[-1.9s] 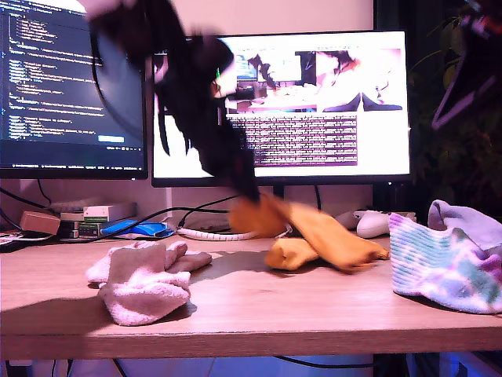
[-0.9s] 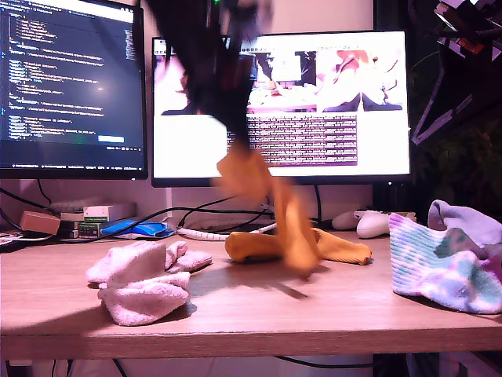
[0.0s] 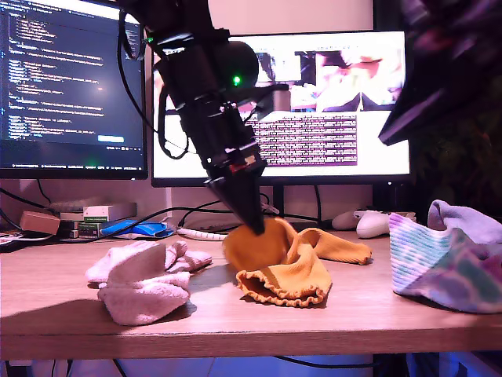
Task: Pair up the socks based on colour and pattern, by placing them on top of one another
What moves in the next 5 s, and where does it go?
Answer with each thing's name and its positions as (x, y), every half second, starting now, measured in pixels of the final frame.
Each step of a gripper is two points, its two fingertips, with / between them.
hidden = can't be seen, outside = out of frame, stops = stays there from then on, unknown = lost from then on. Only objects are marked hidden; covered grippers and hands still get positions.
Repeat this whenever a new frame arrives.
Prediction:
orange ribbed sock: (278, 264) (275, 261) (276, 264) (283, 274) (282, 281) (272, 280) (272, 283) (272, 286) (276, 290) stops
tie-dye sock: (444, 269) (441, 273) (438, 276) (437, 278) stops
left gripper: (259, 234)/(263, 232) (256, 229)/(260, 227) (256, 231)/(259, 229) (259, 240)/(262, 238) (241, 254)/(244, 253) (215, 250)/(219, 249) (208, 237)/(213, 235) (207, 217)/(212, 216) (216, 210)/(220, 209) (223, 204)/(227, 203) (216, 204)/(220, 202)
right gripper: (385, 145)/(380, 138) (323, 239)/(318, 234) (296, 291)/(291, 287) (303, 302)/(298, 298) (306, 306)/(300, 302) (309, 307)/(301, 300) (305, 308)/(297, 303) (299, 295)/(291, 290) (287, 266)/(281, 262) (276, 244)/(271, 239) (263, 273)/(257, 268)

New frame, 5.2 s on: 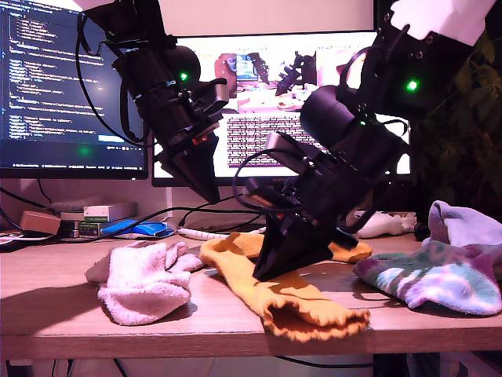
orange ribbed sock: (298, 246) (298, 246) (298, 246) (298, 246) (298, 246) (298, 246) (290, 241) (254, 216) (231, 181) (253, 160) (267, 152)
left gripper: (214, 203)/(218, 202) (219, 202)/(222, 201) (233, 196)/(237, 195) (245, 193)/(249, 192) (243, 229)/(248, 227) (237, 238)/(241, 236) (229, 223)/(232, 221) (218, 168)/(222, 167) (218, 102)/(222, 100) (230, 63)/(234, 61) (240, 38)/(244, 37)
right gripper: (259, 281)/(253, 276) (263, 259)/(258, 255) (279, 172)/(275, 168) (354, 105)/(350, 101) (374, 95)/(370, 91) (375, 96)/(371, 92) (375, 96)/(370, 92) (374, 95)/(369, 91) (370, 94)/(366, 91) (373, 106)/(369, 103) (393, 138)/(389, 134)

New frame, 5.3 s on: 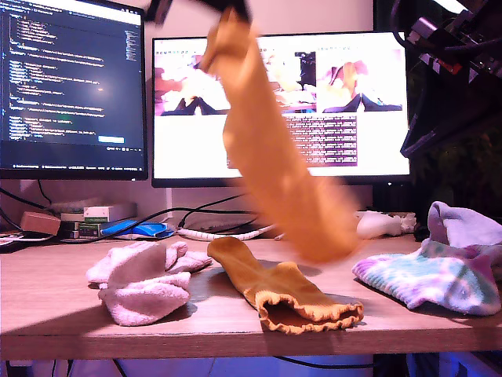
orange ribbed sock: (275, 148) (195, 146) (268, 173) (266, 213) (265, 247) (265, 253) (264, 253) (262, 256) (263, 262) (263, 268) (263, 269)
left gripper: (246, 24)/(250, 22) outside outside (238, 121)/(242, 119) (247, 165)/(251, 163) (250, 181)/(254, 179) (250, 178)/(254, 176) (229, 190)/(233, 188) (225, 210)/(229, 208) (221, 230)/(224, 228) (214, 194)/(218, 191)
right gripper: (406, 157)/(401, 152) (409, 156)/(405, 152) (410, 156)/(405, 151) (407, 152)/(403, 147) (395, 155)/(390, 150) (321, 234)/(316, 229) (304, 287)/(293, 276) (301, 295)/(289, 282) (302, 294)/(289, 281) (303, 293)/(289, 281) (299, 260)/(288, 250)

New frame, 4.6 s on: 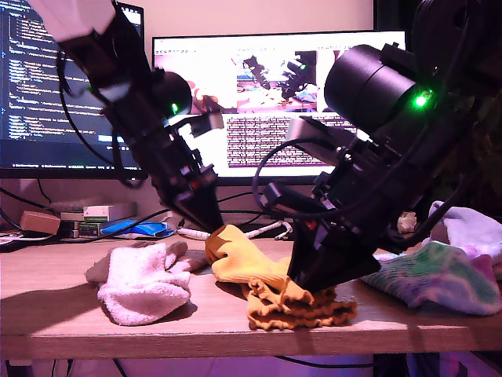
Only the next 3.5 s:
left gripper: (220, 234)/(224, 232) (212, 184)/(216, 181) (205, 133)/(209, 131) (176, 109)/(180, 107) (114, 124)/(118, 122) (65, 119)/(69, 115) (12, 43)/(16, 38) outside
right gripper: (303, 293)/(289, 280) (298, 252)/(288, 242) (294, 210)/(287, 204) (320, 174)/(316, 170) (386, 148)/(382, 144) outside outside outside

